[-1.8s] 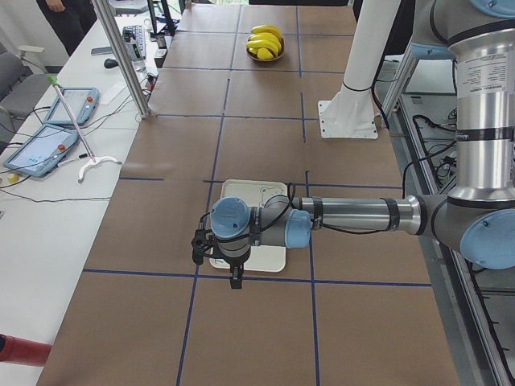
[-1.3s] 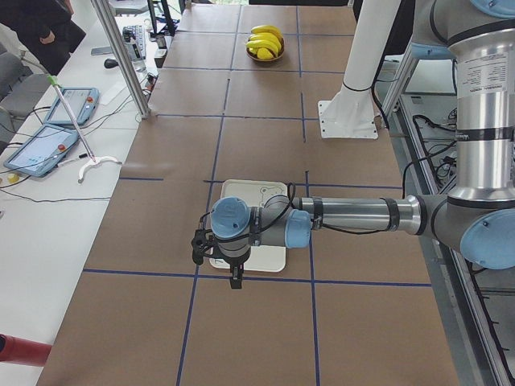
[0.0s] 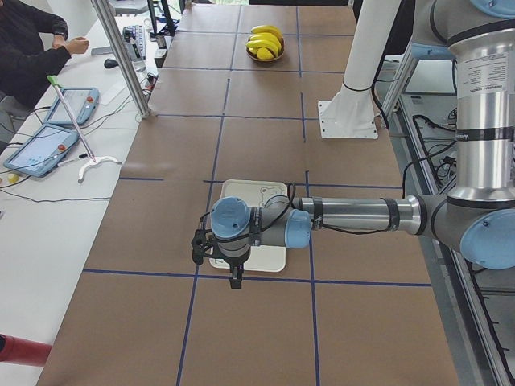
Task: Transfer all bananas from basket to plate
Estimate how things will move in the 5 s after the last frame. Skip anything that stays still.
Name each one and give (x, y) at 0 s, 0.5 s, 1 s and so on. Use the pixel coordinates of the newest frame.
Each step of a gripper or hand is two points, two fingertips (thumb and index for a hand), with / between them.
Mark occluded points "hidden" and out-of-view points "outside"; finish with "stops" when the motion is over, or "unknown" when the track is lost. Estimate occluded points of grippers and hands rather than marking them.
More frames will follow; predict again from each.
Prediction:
yellow banana: (267, 31) (267, 31) (267, 31) (267, 31) (267, 31) (267, 31) (267, 31) (267, 31) (267, 31) (266, 30) (262, 18)
human hand on the right: (84, 39)/(89, 43) (91, 42)/(96, 47) (99, 45)/(104, 50) (106, 48)/(111, 53) stops
robot's right gripper: outside outside outside (258, 3)/outside (266, 13)/(266, 7) (269, 21)/(270, 15) (272, 26)/(272, 20) (275, 31)/(275, 24) (275, 33)/(275, 27) (273, 30)/(273, 27) (270, 16)/(270, 14)

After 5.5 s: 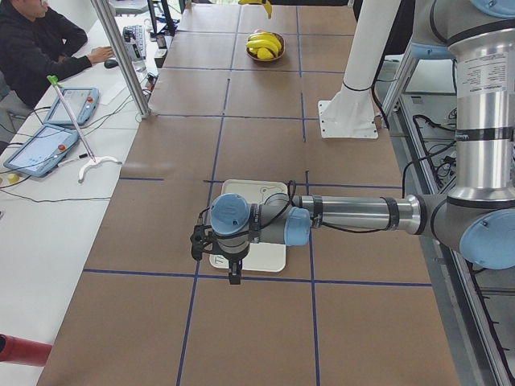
yellow banana: (257, 3) (257, 25) (257, 47) (260, 61) (264, 67) (269, 73) (272, 76) (273, 76) (274, 76) (266, 86) (259, 135)
robot's left gripper: (237, 276)/(238, 247) (228, 255)/(229, 227) (221, 195)/(220, 172) (231, 130)/(226, 108) (245, 94)/(238, 73) (257, 81)/(250, 61) (265, 82)/(259, 63) (268, 82)/(262, 63) (266, 78)/(264, 72) (261, 84)/(259, 77) (241, 130)/(239, 123)
robot's right gripper: (264, 5)/(264, 3) (254, 18)/(254, 16) (259, 47)/(259, 46) (270, 66)/(270, 66) (277, 72)/(277, 73) (280, 74)/(280, 75) (281, 75)/(281, 75) (281, 75)/(281, 75) (282, 74)/(281, 75) (280, 67)/(280, 69) (273, 60)/(273, 63)

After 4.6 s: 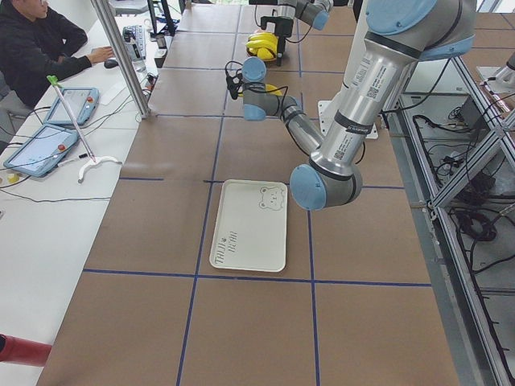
yellow banana: (262, 90) (257, 155) (254, 209) (255, 233) (255, 237) (254, 240) stops
robot's left gripper: (255, 94)/(253, 87) (241, 153)/(239, 146) (249, 214)/(247, 207) (246, 237)/(245, 229) (246, 242)/(244, 233) (243, 244)/(239, 223) (238, 225)/(234, 202) (237, 210)/(233, 187) stops
robot's right gripper: (278, 64)/(278, 67) (270, 60)/(271, 61) (266, 59)/(268, 59) (265, 59)/(267, 59) (265, 59)/(267, 60) (263, 57)/(265, 58) (261, 47)/(263, 46) (267, 39)/(267, 34) (274, 35)/(273, 28) (276, 40)/(274, 31) (277, 41)/(275, 33)

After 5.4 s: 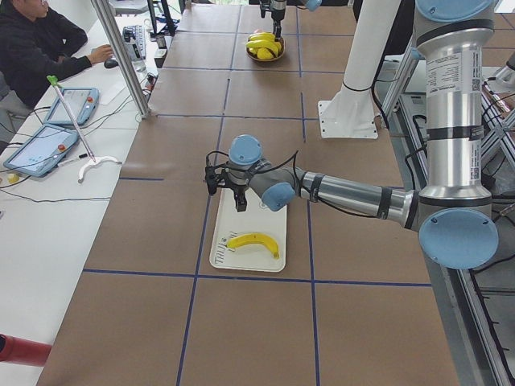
yellow banana: (266, 39) (266, 39) (266, 39) (265, 38) (265, 38) (264, 37) (261, 21) (260, 34) (261, 55) (266, 66) (269, 70)
robot's left gripper: (238, 207)/(234, 184) (238, 208)/(234, 185) (238, 208)/(234, 185) (238, 208)/(234, 185) (239, 208)/(235, 185) (239, 208)/(235, 185) (239, 207)/(235, 184) (233, 179)/(228, 157) (240, 117)/(233, 97) (257, 88)/(250, 67) (262, 79)/(257, 58)
robot's right gripper: (276, 42)/(275, 35) (276, 43)/(275, 35) (276, 43)/(275, 36) (275, 43)/(274, 36) (273, 39)/(272, 36) (270, 32)/(270, 29) (269, 17)/(269, 16) (261, 31)/(261, 31) (268, 56)/(268, 56) (274, 64)/(274, 64) (278, 67)/(277, 67)

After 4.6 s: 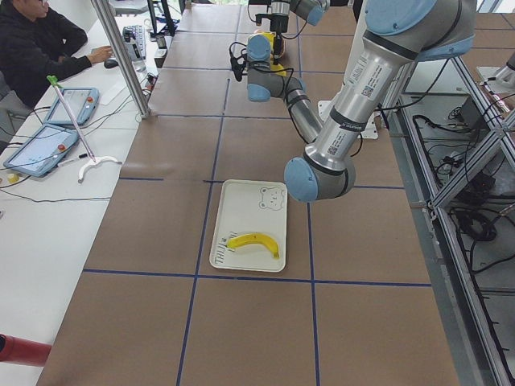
yellow banana: (268, 69) (270, 71) (271, 71) (270, 73) (268, 76) (263, 111) (256, 154) (249, 197) (246, 215) (247, 222) (247, 228)
robot's left gripper: (260, 84)/(254, 64) (262, 78)/(257, 58) (264, 76)/(260, 60) (263, 73)/(261, 66) (260, 81)/(258, 74) (249, 124)/(248, 118) (243, 178)/(242, 172) (240, 209)/(238, 203) (236, 226)/(235, 220) (237, 233)/(234, 215) (235, 215)/(232, 196)
robot's right gripper: (275, 65)/(275, 65) (279, 67)/(278, 67) (280, 67)/(279, 67) (280, 66)/(279, 66) (279, 61)/(278, 62) (273, 56)/(272, 57) (270, 54)/(269, 54) (269, 54)/(269, 54) (268, 52)/(268, 53) (267, 51)/(268, 51) (264, 44)/(266, 44)

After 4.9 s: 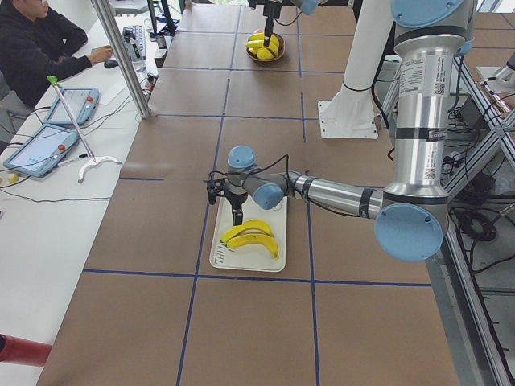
yellow banana: (263, 46) (263, 46) (263, 46) (263, 46) (263, 45) (260, 40) (257, 34) (254, 28) (260, 42) (266, 58) (270, 70)
robot's left gripper: (235, 220)/(233, 200) (236, 193)/(233, 173) (239, 173)/(234, 153) (241, 168)/(235, 148) (241, 167)/(236, 147) (241, 167)/(235, 147) (241, 167)/(236, 147) (242, 164)/(237, 144) (248, 131)/(242, 111) (257, 102)/(251, 82) (264, 87)/(259, 66)
robot's right gripper: (265, 45)/(266, 45) (265, 41)/(268, 37) (266, 43)/(271, 36) (266, 47)/(271, 39) (267, 48)/(271, 40) (267, 49)/(270, 43) (265, 39)/(267, 37) (258, 30)/(260, 29) (262, 52)/(262, 52) (270, 63)/(269, 62) (275, 70)/(274, 70)

